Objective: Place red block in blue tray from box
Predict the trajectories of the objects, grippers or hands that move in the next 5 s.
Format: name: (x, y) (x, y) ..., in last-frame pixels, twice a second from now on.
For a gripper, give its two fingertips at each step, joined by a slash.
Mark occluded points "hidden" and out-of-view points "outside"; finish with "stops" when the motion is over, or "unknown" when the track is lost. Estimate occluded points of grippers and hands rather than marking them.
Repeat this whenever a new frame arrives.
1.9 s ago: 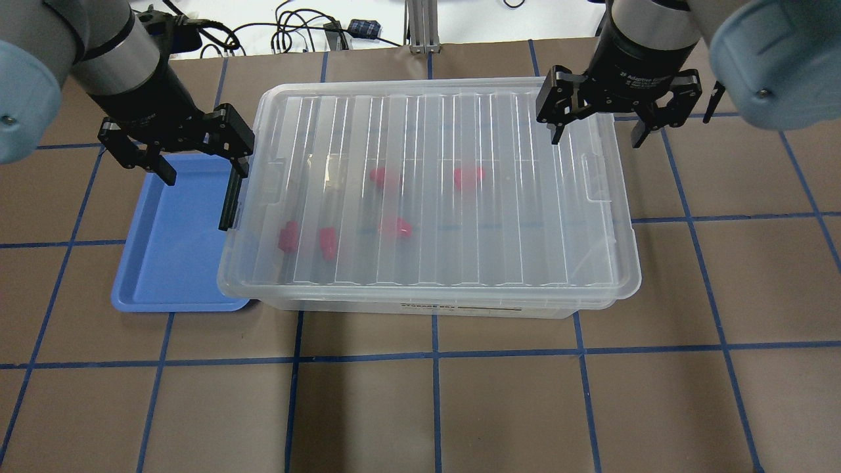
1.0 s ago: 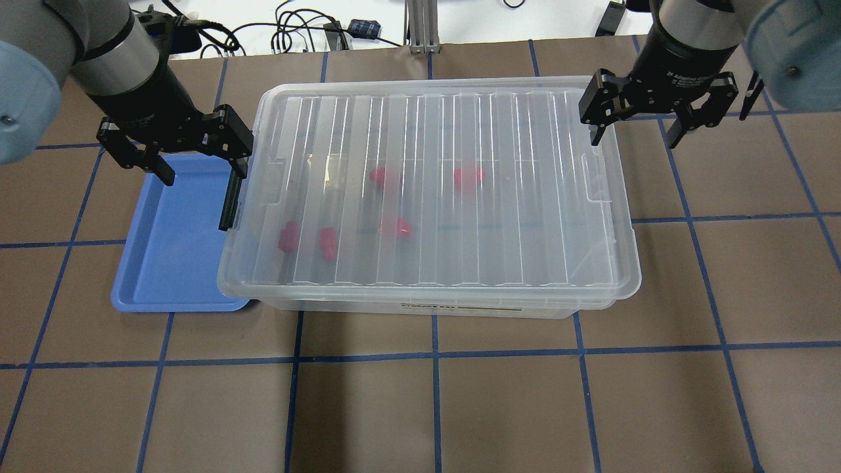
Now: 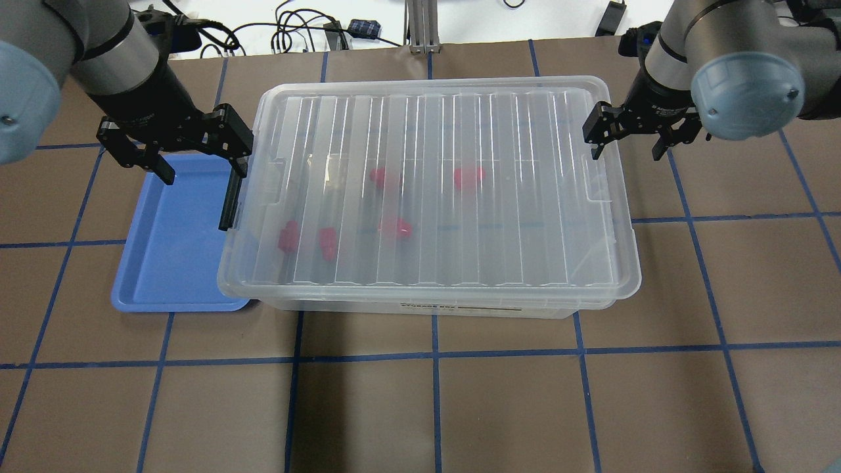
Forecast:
clear plastic box lid: (432, 187) (436, 186) (459, 185) (486, 185) (535, 187) (571, 189) (592, 192) stops
robot's left gripper: (177, 180)/(243, 173) (176, 180)/(243, 172) (176, 179)/(243, 172) (174, 177)/(239, 169) (174, 178)/(238, 169) (216, 185)/(277, 181) (261, 203)/(312, 200) (284, 230)/(323, 225) (297, 247)/(331, 243) (304, 245)/(337, 241) (308, 245)/(340, 242)
robot's right gripper: (598, 153)/(654, 154) (606, 160)/(662, 160) (631, 159)/(686, 158) (667, 157)/(722, 153) (713, 160)/(768, 154) (745, 163)/(800, 157) (768, 166)/(824, 159) (774, 165)/(830, 159) (786, 139)/outside outside outside

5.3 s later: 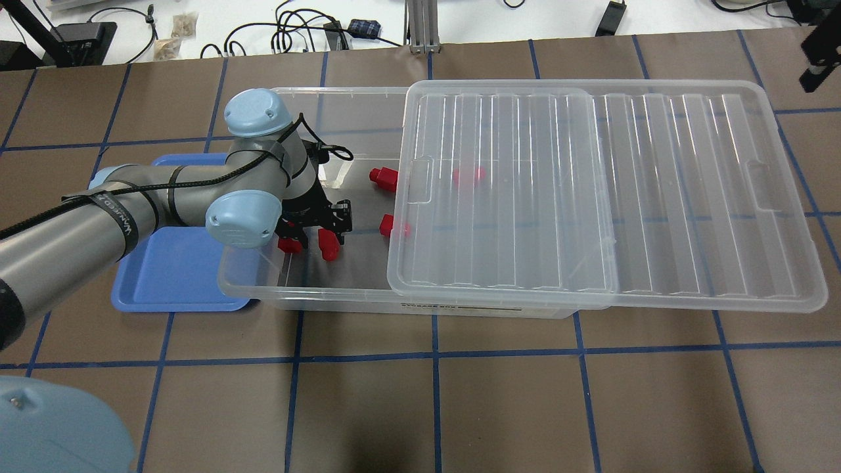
red block: (328, 243) (328, 242) (322, 233) (306, 182) (222, 157) (162, 149) (162, 184) (166, 211) (178, 221) (186, 226) (189, 227)
robot's left gripper: (310, 245)/(341, 241) (315, 245)/(342, 241) (321, 236)/(335, 234) (303, 183)/(318, 181) (224, 133)/(242, 130) (149, 151)/(165, 148) (158, 188)/(172, 187) (166, 210)/(179, 211) (179, 222)/(191, 223) (182, 227)/(197, 227) (160, 209)/(198, 211)
robot's right gripper: (812, 84)/outside (700, 82)/(784, 78) (657, 87)/(740, 86) (621, 95)/(704, 97) (579, 121)/(656, 122) stops

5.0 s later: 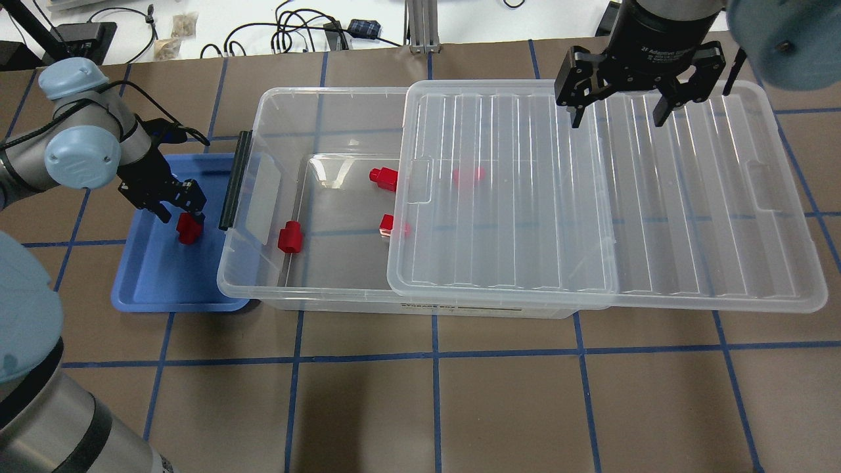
robot's left gripper: (161, 211)/(199, 212) (128, 171)/(178, 170) (138, 131)/(197, 132) (172, 145)/(235, 146) (181, 169)/(245, 171) (178, 179)/(242, 181) (177, 181)/(241, 182) stops
robot's right gripper: (577, 121)/(653, 120) (577, 121)/(653, 120) (577, 121)/(654, 120) (578, 120)/(654, 119) (578, 120)/(654, 119) (580, 120)/(656, 119) (628, 108)/(704, 101) (790, 126)/outside outside (824, 199)/outside (806, 197)/outside

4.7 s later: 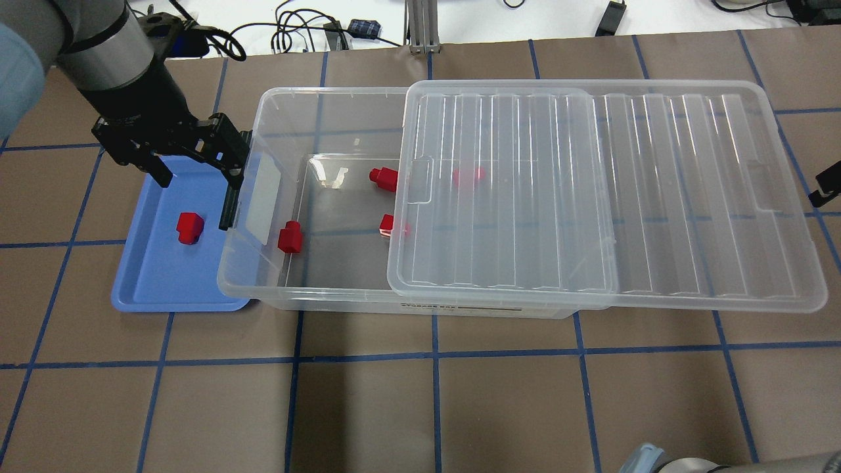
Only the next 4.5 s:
clear plastic box lid: (597, 192) (587, 191) (553, 189) (516, 188) (479, 187) (460, 187) (445, 187) (435, 187) stops
robot's right gripper: (819, 200)/outside (792, 193)/outside (754, 185)/(809, 182) (716, 181)/(771, 179) (672, 175)/(727, 176) (642, 175)/(697, 177) (630, 173)/(684, 176) (652, 137)/(711, 138) (705, 116)/(781, 114) (633, 122)/(712, 123)

